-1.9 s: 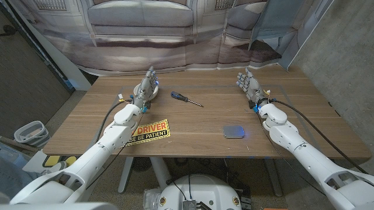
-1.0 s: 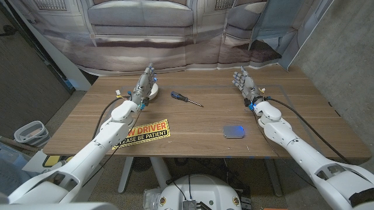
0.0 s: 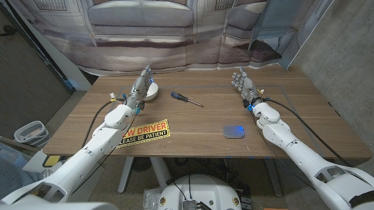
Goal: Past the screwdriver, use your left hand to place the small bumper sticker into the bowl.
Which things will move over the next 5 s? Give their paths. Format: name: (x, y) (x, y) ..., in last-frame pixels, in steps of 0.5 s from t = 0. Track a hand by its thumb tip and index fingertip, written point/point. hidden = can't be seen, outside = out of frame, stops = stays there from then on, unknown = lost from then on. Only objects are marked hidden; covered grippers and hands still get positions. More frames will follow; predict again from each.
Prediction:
left hand: (148, 65)/(150, 69) (148, 66)/(149, 70) (147, 67)/(149, 71) (148, 69)/(149, 73) (148, 72)/(150, 75) (148, 74)/(151, 77) (148, 74)/(150, 77) (148, 74)/(149, 78) (148, 75)/(149, 78) (147, 77)/(148, 80) (146, 78)/(147, 81)

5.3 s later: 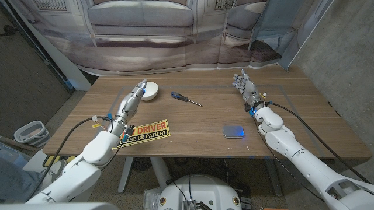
left hand: (146, 79)/(146, 82) (145, 83)/(144, 84) (144, 88)/(144, 86) (144, 92)/(144, 87) (145, 95)/(143, 89) (146, 98)/(142, 90) (149, 99)/(142, 91) (152, 101)/(143, 91) (154, 103)/(144, 93) (155, 106)/(145, 95) (156, 108)/(146, 96)

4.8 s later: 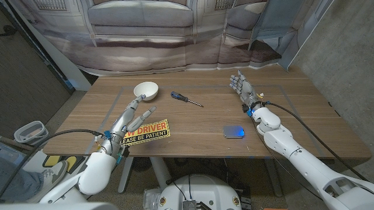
left hand: (155, 107)/(145, 95) (157, 109)/(146, 97) (158, 111)/(147, 98) (158, 114)/(146, 100) (159, 116)/(147, 101) (160, 118)/(148, 102) (161, 121)/(149, 105) (160, 122)/(148, 107) (159, 123)/(148, 108) stops

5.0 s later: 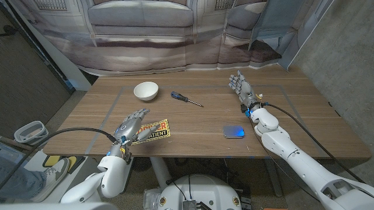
left hand: (160, 124)/(150, 110) (161, 127)/(152, 112) (162, 128)/(153, 113) (163, 130)/(154, 115) (162, 131)/(155, 118) (161, 132)/(156, 120) (163, 133)/(157, 122) (164, 135)/(158, 124) (160, 134)/(158, 124) (158, 133)/(158, 124) (156, 132)/(158, 124)

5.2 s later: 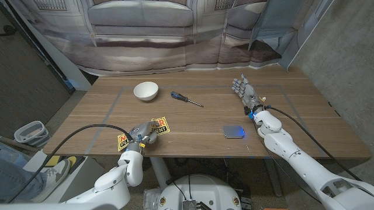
yellow bumper sticker: (143, 132) (143, 131) (142, 130) (142, 128) (142, 126) (141, 124) (141, 121) (141, 118) (140, 116) (139, 112) (139, 109)
left hand: (155, 132)/(158, 124) (154, 130)/(158, 121) (153, 127)/(157, 119) (153, 125)/(156, 116) (154, 123)/(157, 114) (154, 121)/(158, 113) (153, 120)/(157, 110) (152, 118)/(157, 108) (152, 115)/(157, 105) (151, 112)/(156, 102) (151, 109)/(155, 98)
right hand: (242, 74)/(235, 79) (243, 73)/(236, 78) (243, 72)/(235, 77) (243, 71)/(235, 76) (244, 71)/(236, 76) (244, 71)/(237, 75) (244, 70)/(237, 75) stops

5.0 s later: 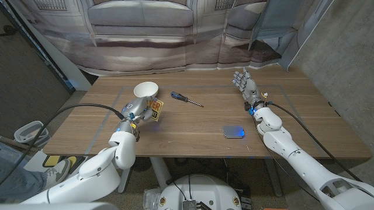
yellow bumper sticker: (139, 109) (138, 106) (137, 104) (136, 103) (134, 102) (132, 100) (129, 98) (127, 96) (126, 94) (125, 92) (124, 91)
left hand: (151, 109)/(155, 99) (149, 106)/(155, 96) (147, 103)/(154, 94) (146, 102)/(153, 93) (143, 101)/(151, 91) (141, 99)/(149, 89) (139, 97)/(146, 87) (136, 94)/(143, 85) (136, 92)/(142, 83) stops

